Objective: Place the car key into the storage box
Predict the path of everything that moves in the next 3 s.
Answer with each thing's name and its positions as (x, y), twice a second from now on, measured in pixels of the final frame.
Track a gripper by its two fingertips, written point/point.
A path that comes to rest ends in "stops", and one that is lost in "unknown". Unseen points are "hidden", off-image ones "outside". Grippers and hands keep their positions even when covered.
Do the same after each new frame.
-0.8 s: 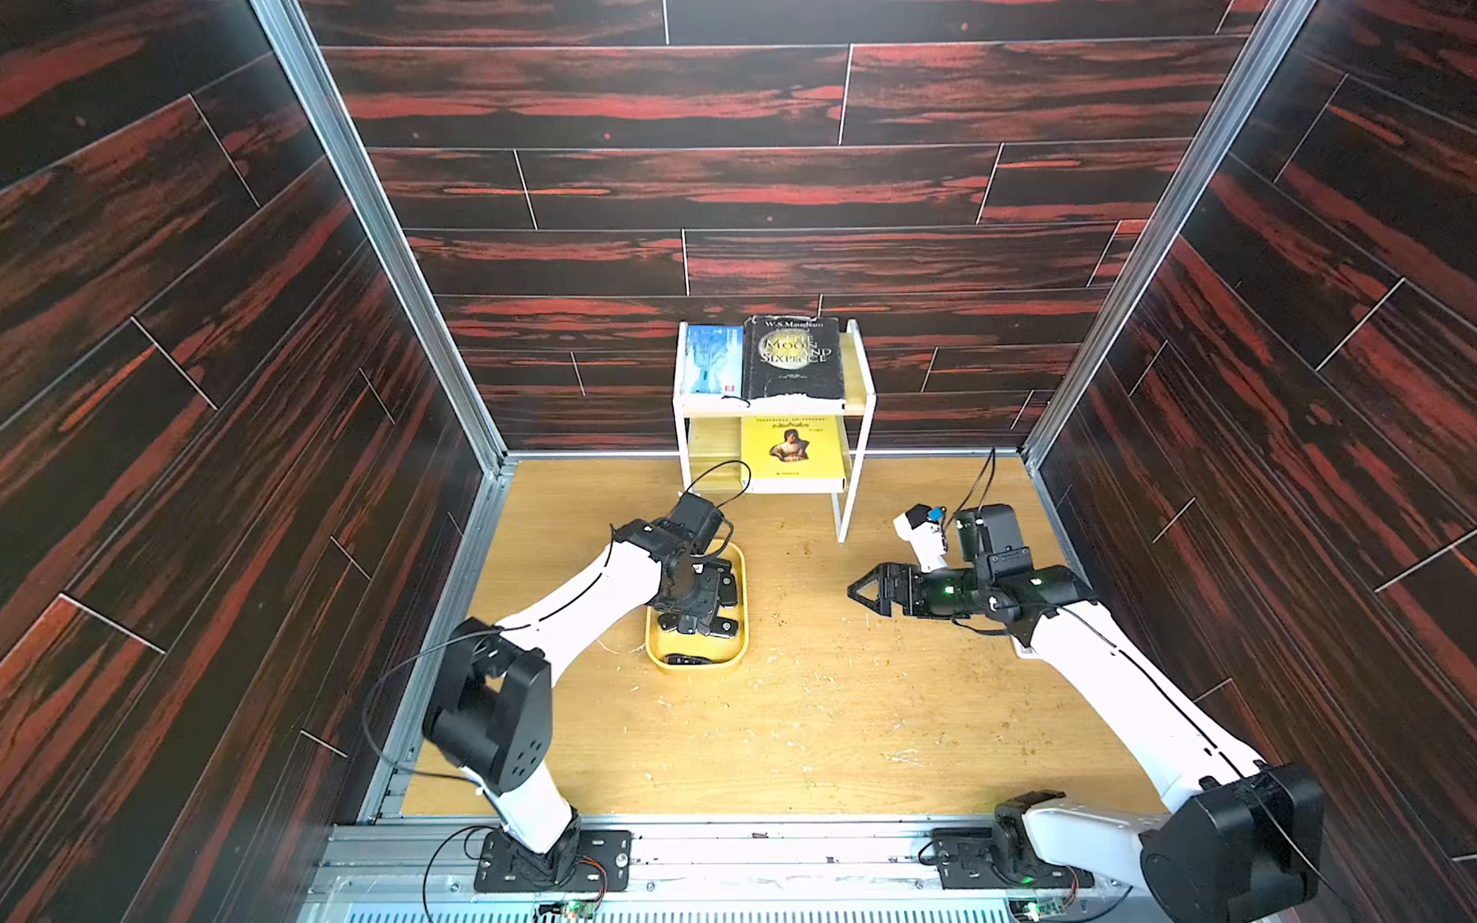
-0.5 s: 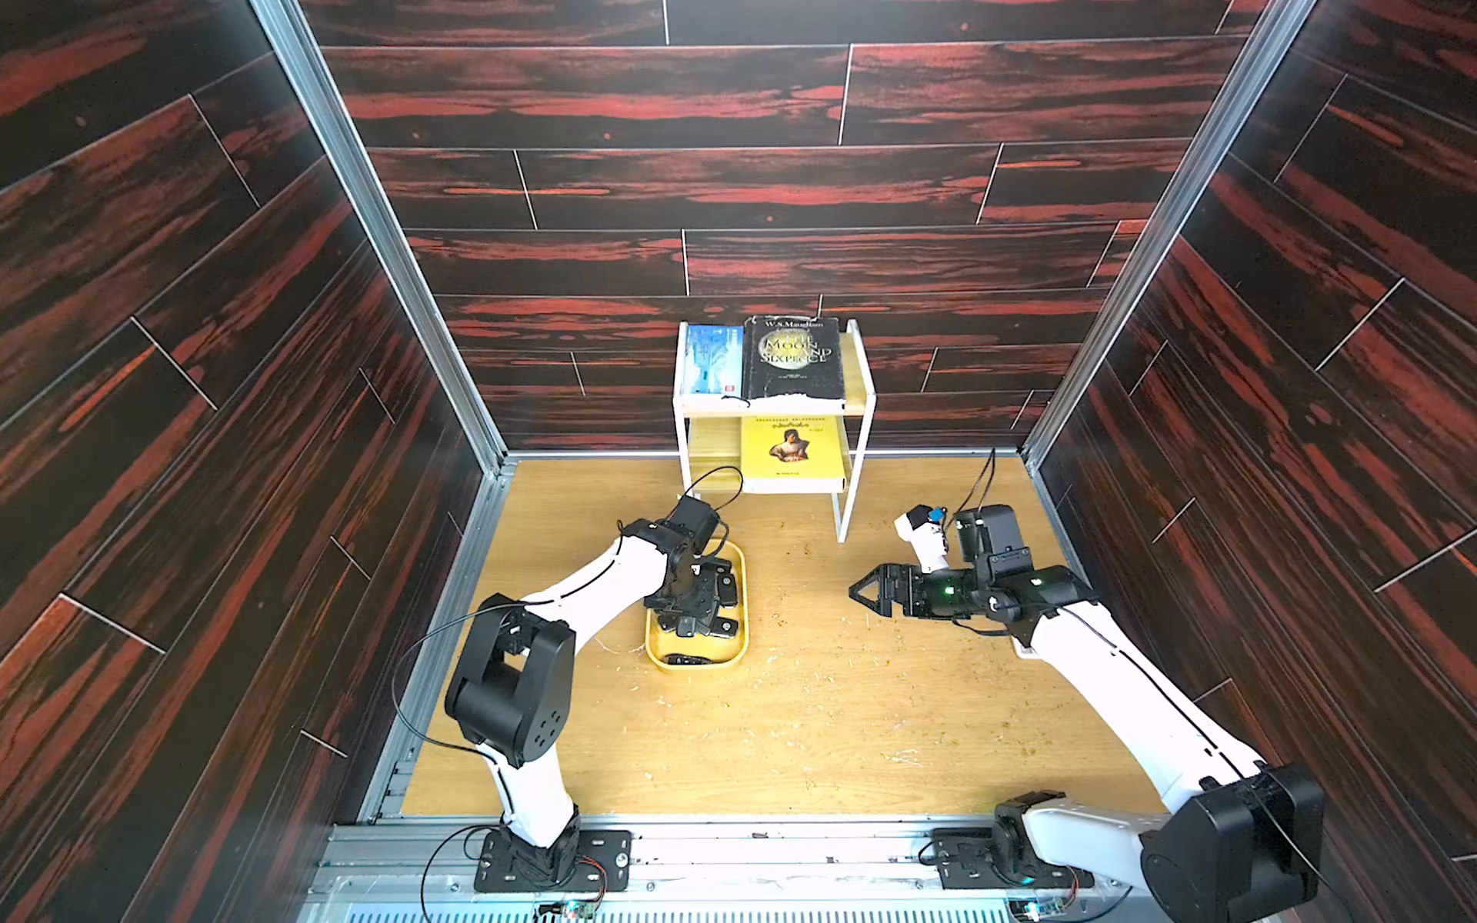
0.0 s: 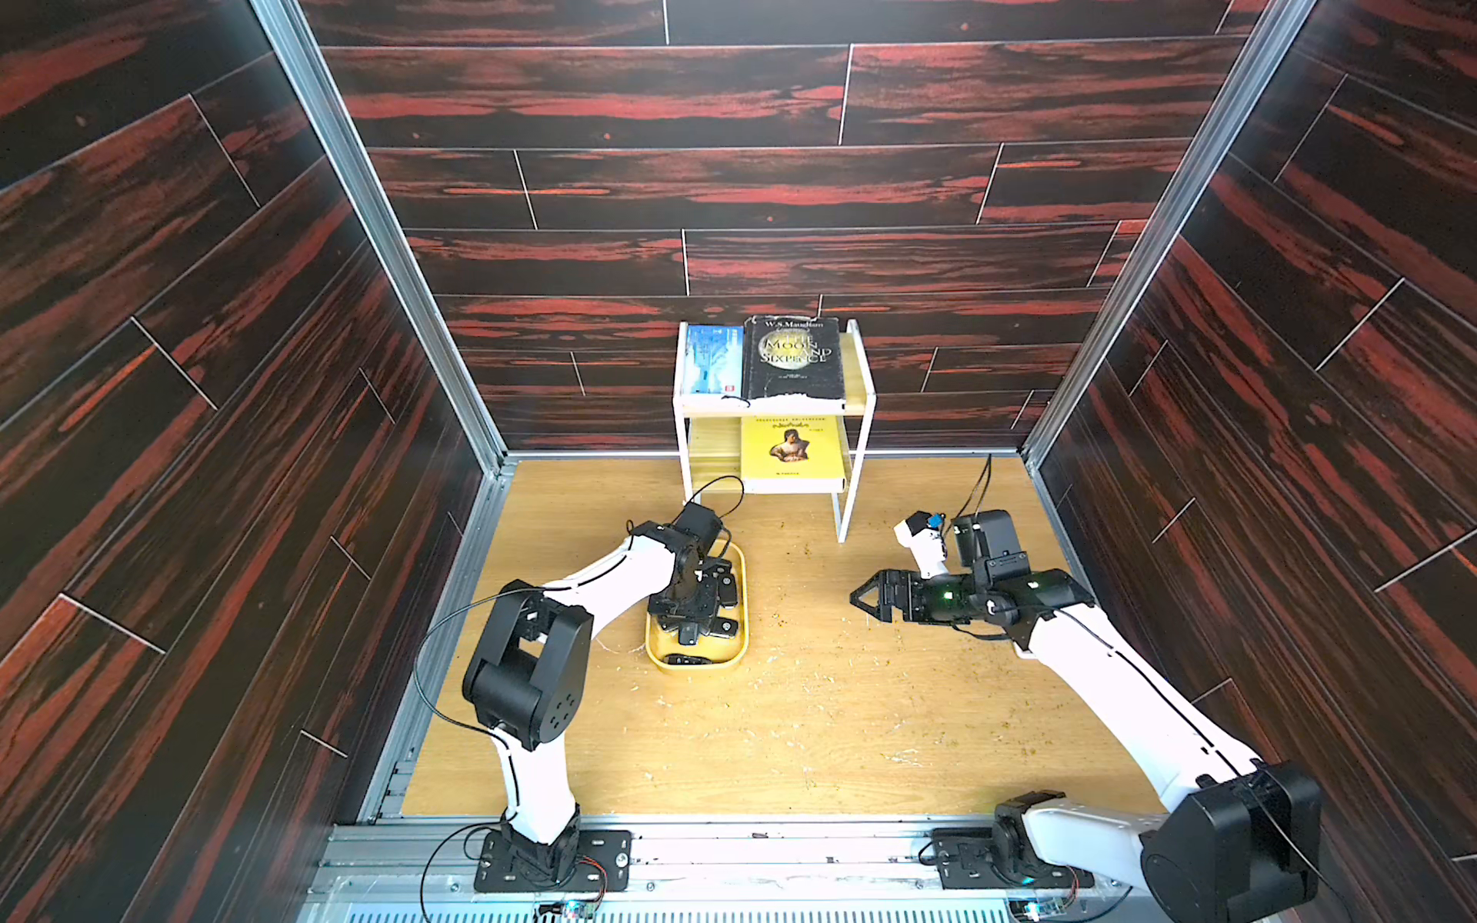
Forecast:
robot's left gripper: (681, 615)/(701, 617) (671, 612)/(714, 614) (647, 541)/(708, 542) (535, 528)/(613, 531) (534, 613)/(592, 605) (531, 592)/(587, 578) (531, 583)/(586, 568)
robot's right gripper: (852, 598)/(894, 602) (853, 598)/(895, 602) (859, 582)/(905, 585) (941, 536)/(1006, 536) (958, 595)/(1021, 610) (947, 572)/(1008, 581) (936, 564)/(997, 567)

